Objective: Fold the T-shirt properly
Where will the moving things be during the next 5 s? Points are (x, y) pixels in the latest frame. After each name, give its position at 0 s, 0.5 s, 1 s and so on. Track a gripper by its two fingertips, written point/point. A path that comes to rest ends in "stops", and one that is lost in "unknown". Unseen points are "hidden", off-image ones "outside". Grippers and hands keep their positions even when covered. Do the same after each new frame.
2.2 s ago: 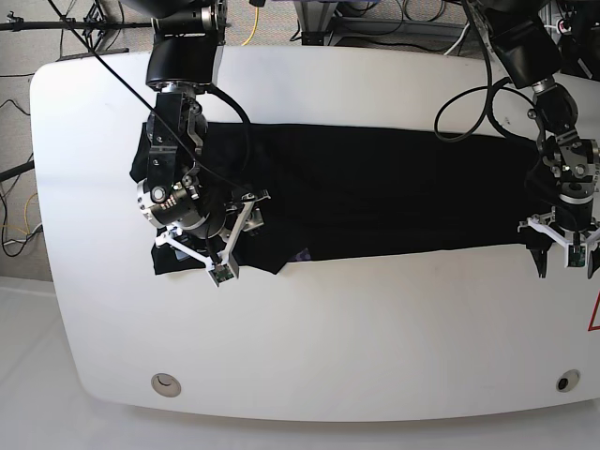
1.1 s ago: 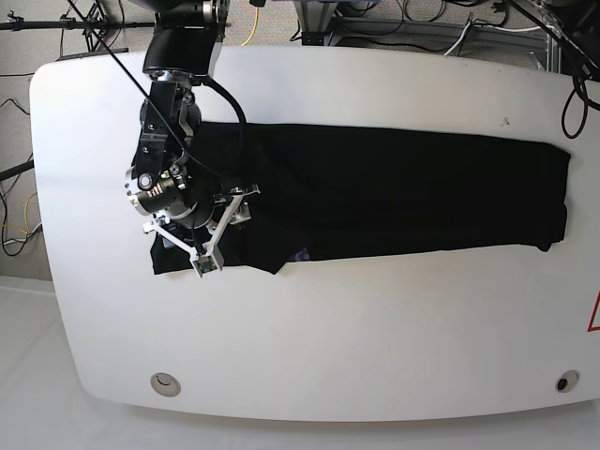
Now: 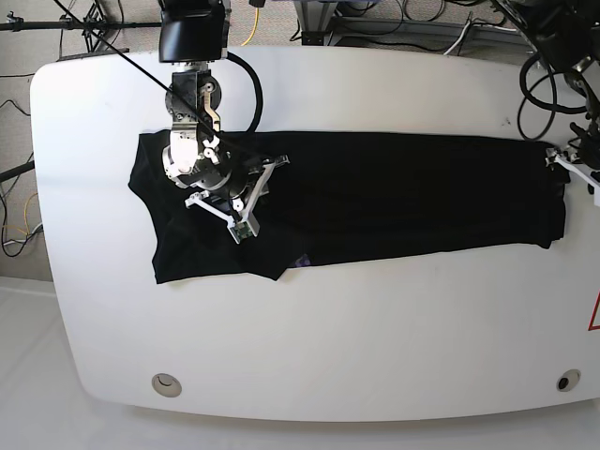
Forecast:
robot's left gripper: (592, 202)/(558, 204) (591, 193)/(561, 203) (586, 201)/(558, 212) (578, 217)/(550, 228) (570, 212)/(549, 219) (566, 212)/(543, 218) (561, 218)/(538, 223) (568, 219)/(550, 221) (561, 223)/(553, 224) (551, 223)/(544, 224) (559, 227)/(555, 228)

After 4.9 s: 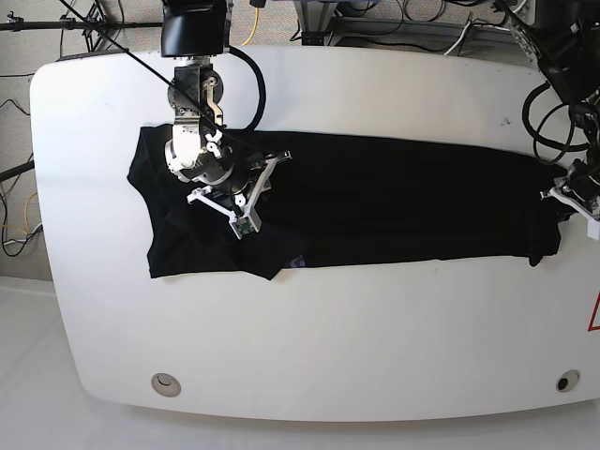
robot's left gripper: (556, 228)/(554, 228) (558, 231)/(541, 232) (581, 252)/(562, 253) (584, 263)/(562, 265) (590, 261)/(558, 266) (566, 252)/(540, 256) (559, 237)/(533, 241) (555, 237)/(527, 241) (547, 235)/(532, 238) (538, 230)/(535, 230) (545, 253)/(542, 253)

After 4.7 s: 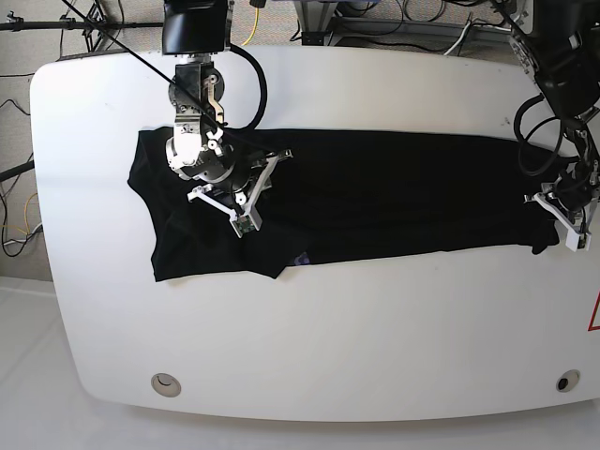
black T-shirt: (337, 198) (336, 200) (321, 200) (308, 200) (301, 200) (297, 200) (295, 200) (295, 200) (295, 200) (293, 199) (287, 199)
robot's left gripper: (541, 230)/(538, 230) (540, 267)/(537, 266) (484, 249)/(481, 248) (417, 243)/(413, 241) (395, 241)/(391, 239) (387, 238)/(383, 236) (377, 235)/(372, 232) (370, 250)/(337, 228) (393, 254)/(359, 229) (413, 258)/(384, 239) (433, 240)/(398, 215)
robot's right gripper: (269, 191)/(257, 195) (269, 192)/(258, 196) (269, 192)/(257, 197) (269, 193)/(258, 197) (269, 192)/(258, 197) (270, 193)/(258, 197) (270, 192)/(259, 196) (271, 192)/(259, 197) (270, 193)/(259, 197) (267, 193)/(255, 197) (252, 194)/(241, 198)

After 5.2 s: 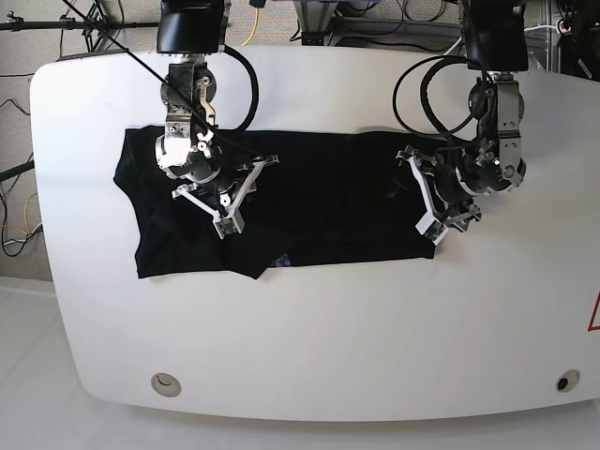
robot's left gripper: (420, 225)/(386, 200) (400, 215)/(399, 214) (408, 234)/(402, 229) (383, 221)/(378, 215) (417, 235)/(409, 229) (398, 251)/(390, 244) (412, 216)/(405, 211) (417, 221)/(407, 215) (417, 233)/(408, 225) stops
robot's right gripper: (253, 194)/(242, 198) (255, 194)/(243, 197) (254, 194)/(243, 197) (253, 194)/(241, 198) (250, 202)/(222, 210) (241, 208)/(215, 215) (203, 224)/(174, 229) (158, 201)/(133, 199) (140, 185)/(118, 179) (141, 183)/(109, 172) (129, 190)/(98, 176)

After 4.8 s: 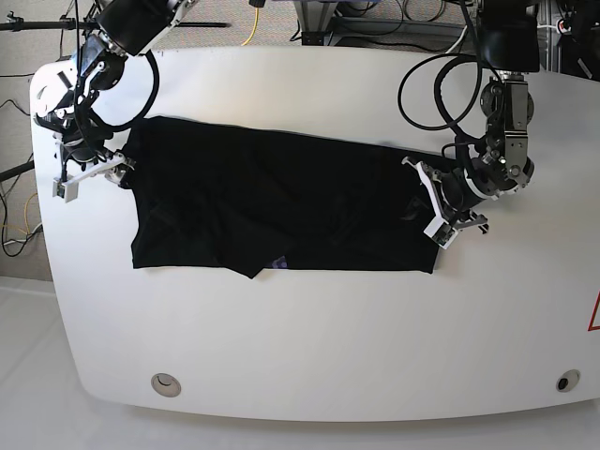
robot's left gripper: (413, 231)/(403, 223) (418, 227)/(408, 219) (417, 227)/(407, 219) (418, 227)/(408, 219) (419, 226)/(409, 218) (419, 224)/(410, 216) (420, 222)/(411, 213) (420, 221)/(411, 212) (421, 220)/(411, 212) (421, 216)/(411, 208) (424, 214)/(414, 206)
robot's right gripper: (129, 186)/(98, 172) (119, 176)/(90, 162) (125, 187)/(98, 172) (138, 192)/(113, 178) (151, 193)/(126, 180) (152, 194)/(129, 181) (158, 194)/(134, 181) (160, 194)/(136, 183) (166, 193)/(144, 183) (169, 183)/(166, 182) (164, 182)/(159, 180)

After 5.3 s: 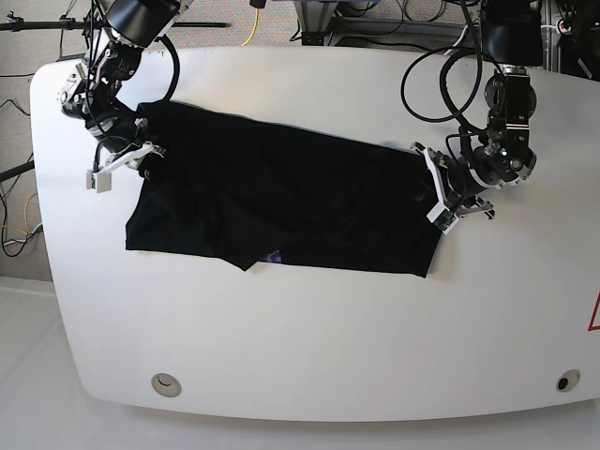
black T-shirt: (281, 193) (289, 198) (306, 201) (310, 201) (323, 205) (337, 210) (343, 207) (348, 204) (353, 201) stops
robot's right gripper: (162, 182)/(157, 180) (173, 199)/(169, 199) (206, 201)/(203, 201) (216, 202)/(213, 202) (246, 212)/(243, 213) (295, 211)/(292, 213) (319, 206)/(316, 207) (343, 198)/(340, 200) (352, 205)/(349, 207) (367, 197)/(364, 198) (387, 190)/(384, 192)

